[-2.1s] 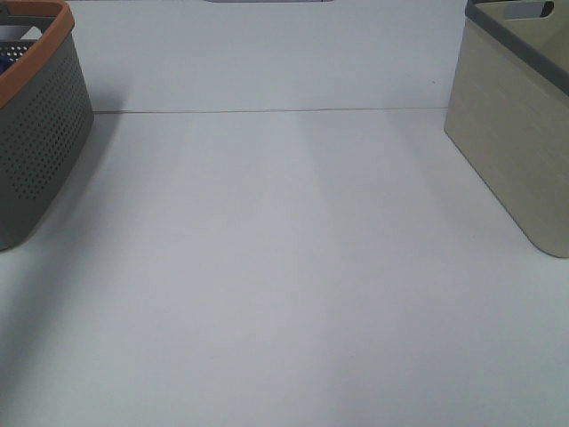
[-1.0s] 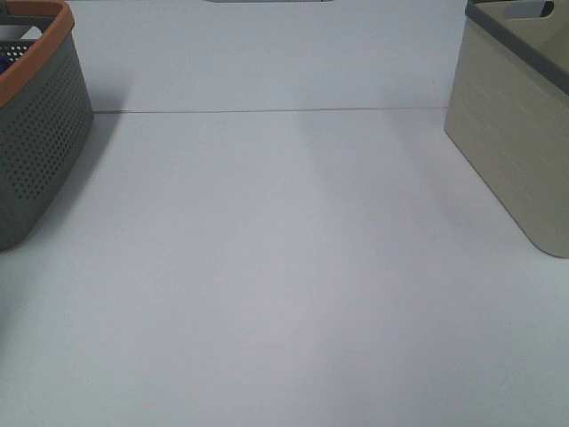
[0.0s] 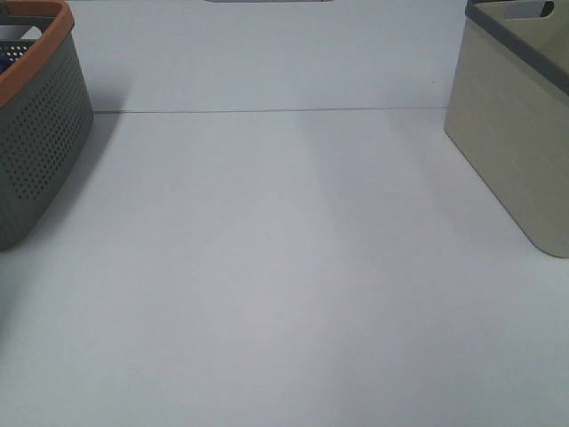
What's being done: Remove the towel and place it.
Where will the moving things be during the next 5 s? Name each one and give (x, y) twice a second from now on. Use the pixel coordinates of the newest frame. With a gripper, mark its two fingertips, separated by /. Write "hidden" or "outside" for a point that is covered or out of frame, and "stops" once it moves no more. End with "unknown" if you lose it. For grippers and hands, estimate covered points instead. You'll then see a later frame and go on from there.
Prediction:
brown towel: hidden hidden hidden hidden hidden hidden hidden hidden (59, 30) (141, 50) (201, 73)
right gripper: outside outside outside outside outside outside outside outside outside (435, 46)/(437, 30) (415, 30)/(419, 14)

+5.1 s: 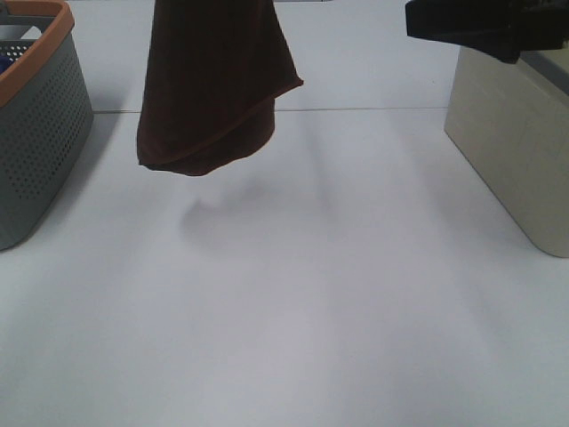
brown towel: (213, 80) (254, 86) (291, 89) (296, 82) (289, 90) (295, 90) (301, 97) (295, 91) (299, 92) (293, 97) (266, 89)
right gripper: (407, 23)/(412, 7) (391, 43)/(406, 20) (369, 64)/(395, 35) (324, 90)/(350, 62) (321, 92)/(332, 79) (323, 103)/(327, 96) (335, 98)/(338, 91) (349, 136)/(351, 129) (344, 114)/(347, 108) (354, 110)/(356, 105) (387, 52)/(389, 47)

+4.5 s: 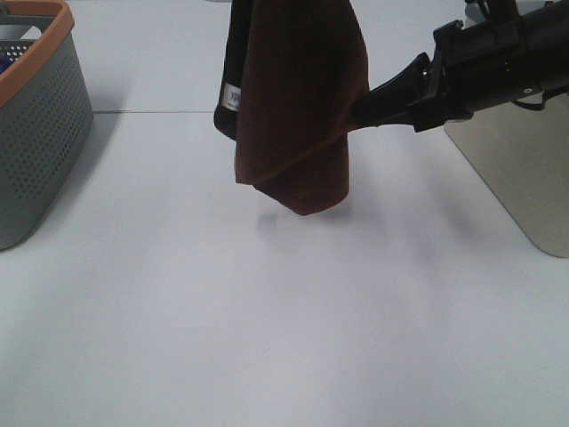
brown towel: (294, 98) (268, 90) (251, 79) (261, 60) (270, 63) (282, 127) (298, 186) (295, 212) (289, 230) (286, 240) (286, 240)
left gripper: outside outside outside outside (169, 15)/(164, 13) (169, 108)/(163, 105) (168, 204)/(162, 201) (157, 258)/(150, 253) (154, 277)/(142, 268) (159, 286)/(135, 268) (165, 207)/(119, 190)
right gripper: (352, 114)/(354, 109) (385, 55)/(387, 51) (409, 12)/(411, 8) outside (385, 21)/(389, 23) (423, 112)/(428, 114) (445, 209)/(451, 211) (448, 261)/(462, 261) (438, 271)/(469, 266) (431, 270)/(473, 266) (419, 189)/(466, 191)

